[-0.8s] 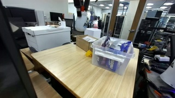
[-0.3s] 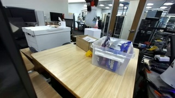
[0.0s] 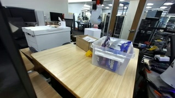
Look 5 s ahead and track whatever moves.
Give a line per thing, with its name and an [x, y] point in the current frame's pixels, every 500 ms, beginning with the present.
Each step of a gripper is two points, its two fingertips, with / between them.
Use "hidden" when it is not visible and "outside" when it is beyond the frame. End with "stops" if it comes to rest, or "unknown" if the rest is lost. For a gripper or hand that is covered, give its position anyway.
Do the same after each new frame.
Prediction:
white bottle with red cap: [96, 14] [105, 12] [113, 13] [120, 15] [125, 20] [127, 25] [127, 30] [126, 35] [123, 49] stops
gripper: [97, 10]/[95, 10] [105, 8]/[103, 8] [114, 8]/[112, 8] [121, 10]/[119, 10] [126, 17]/[123, 17] [128, 21]/[125, 22] [128, 25]/[125, 26] [129, 28]/[126, 29] [130, 31]/[127, 32] [131, 33]/[128, 34] [131, 34]/[128, 34]

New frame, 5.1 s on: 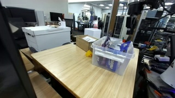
gripper: [131, 35]/[128, 35] [134, 38]/[132, 38] [133, 35]/[131, 35] [124, 27]/[122, 28] [122, 25]/[120, 25] [123, 23]/[121, 23] [128, 21]/[126, 22] [130, 19]/[129, 19] [131, 15]/[131, 15] [130, 14]/[130, 13] [130, 13]/[129, 13]

